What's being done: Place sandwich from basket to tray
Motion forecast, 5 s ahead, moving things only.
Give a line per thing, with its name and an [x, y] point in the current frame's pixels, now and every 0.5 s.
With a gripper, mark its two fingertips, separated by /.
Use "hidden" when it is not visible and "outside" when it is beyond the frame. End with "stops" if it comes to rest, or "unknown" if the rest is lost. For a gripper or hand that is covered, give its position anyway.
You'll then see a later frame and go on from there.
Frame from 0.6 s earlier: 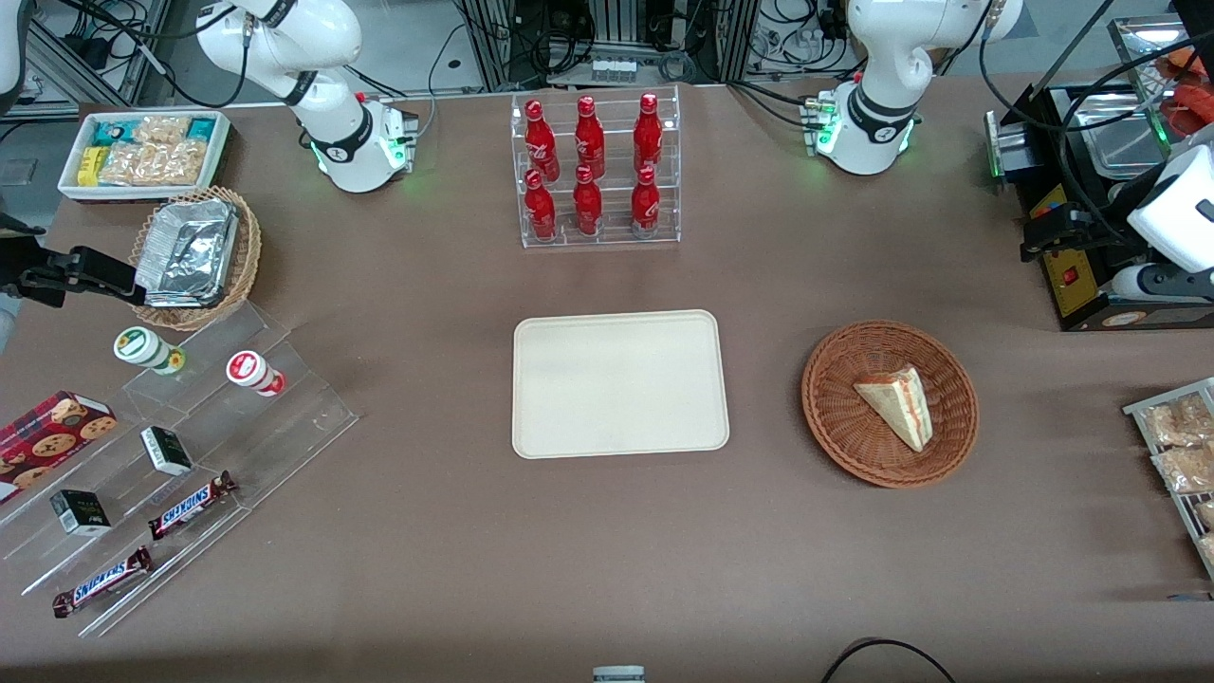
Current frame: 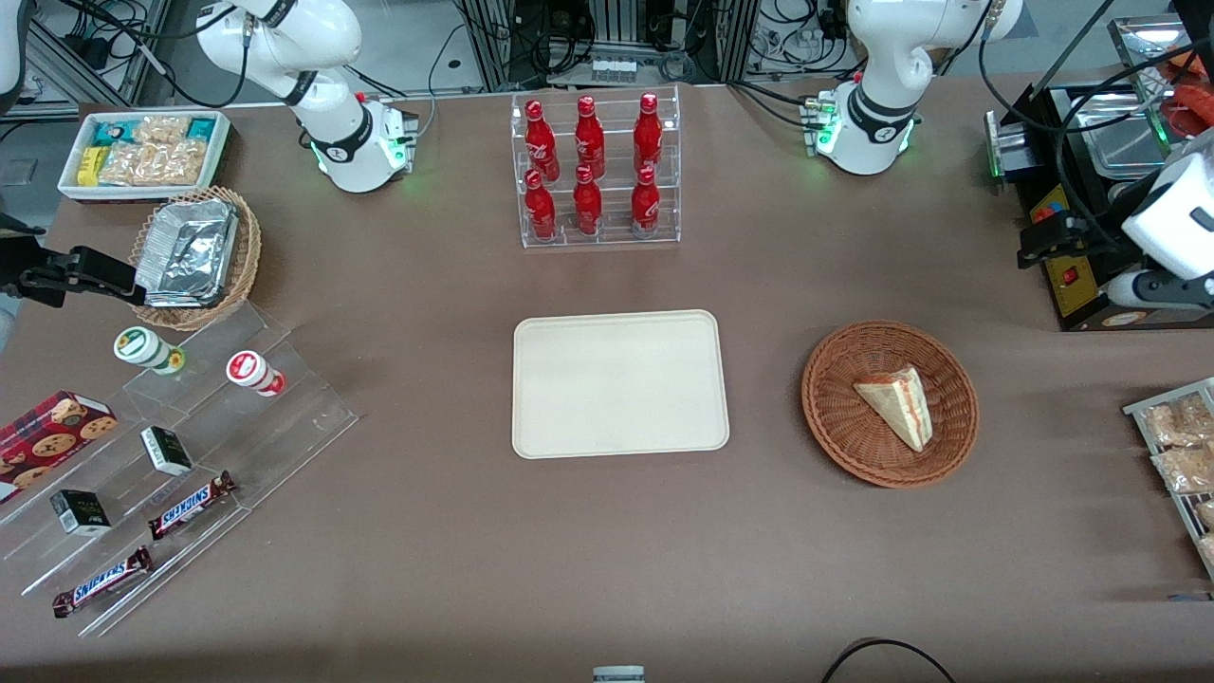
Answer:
triangular sandwich: [899, 404] [899, 404] [899, 404] [899, 404] [899, 404] [899, 404] [899, 404] [899, 404] [898, 404] [868, 399] [797, 394]
gripper: [1022, 262]/[1101, 265] [980, 302]/[1050, 305] [946, 337]/[1010, 340] [915, 366]/[972, 362] [902, 387]/[950, 365] [896, 397]/[934, 365] [887, 398]/[923, 366] [881, 404]/[913, 373] [887, 394]/[899, 384] [876, 378]/[883, 374] [788, 370]/[796, 368]

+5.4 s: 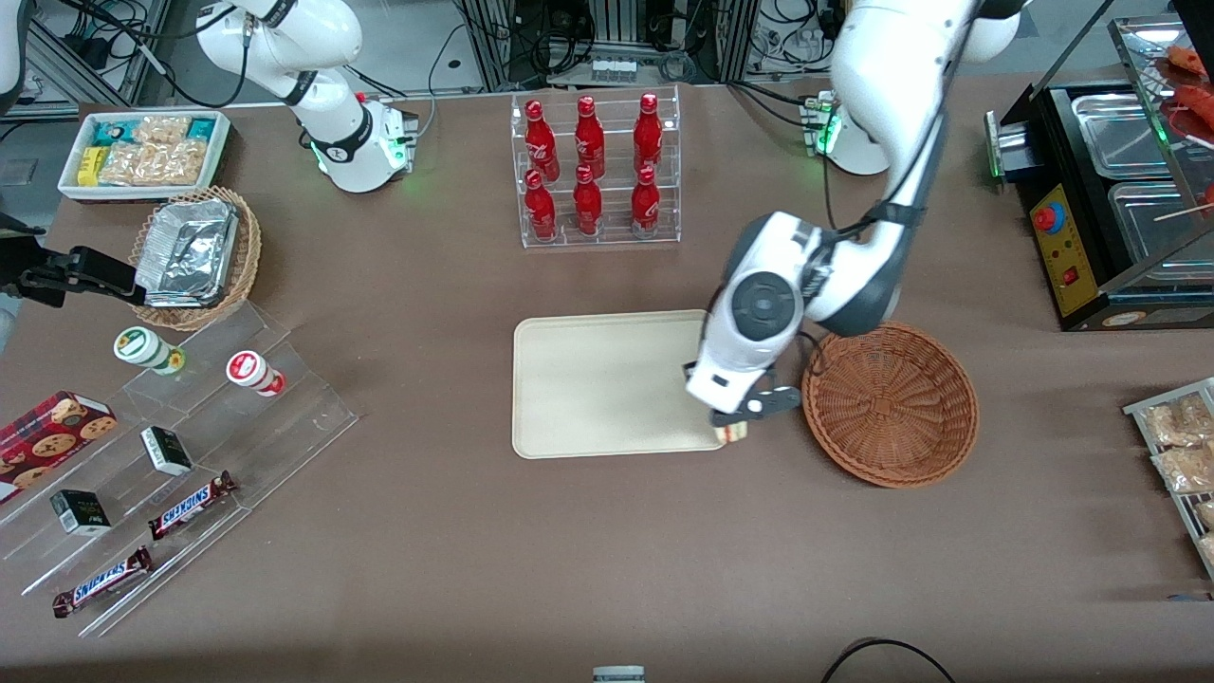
triangular sandwich: [725, 402] [659, 395] [628, 393] [610, 390] stops
gripper: [713, 376]/[722, 373] [651, 370]/[659, 368] [623, 370]/[631, 368] [601, 367]/[609, 366] [588, 366]/[615, 359] [579, 371]/[630, 355] [616, 365]/[674, 348] [706, 384]/[765, 363] [795, 380]/[856, 362] [874, 336]/[939, 332] [948, 278]/[1016, 289]

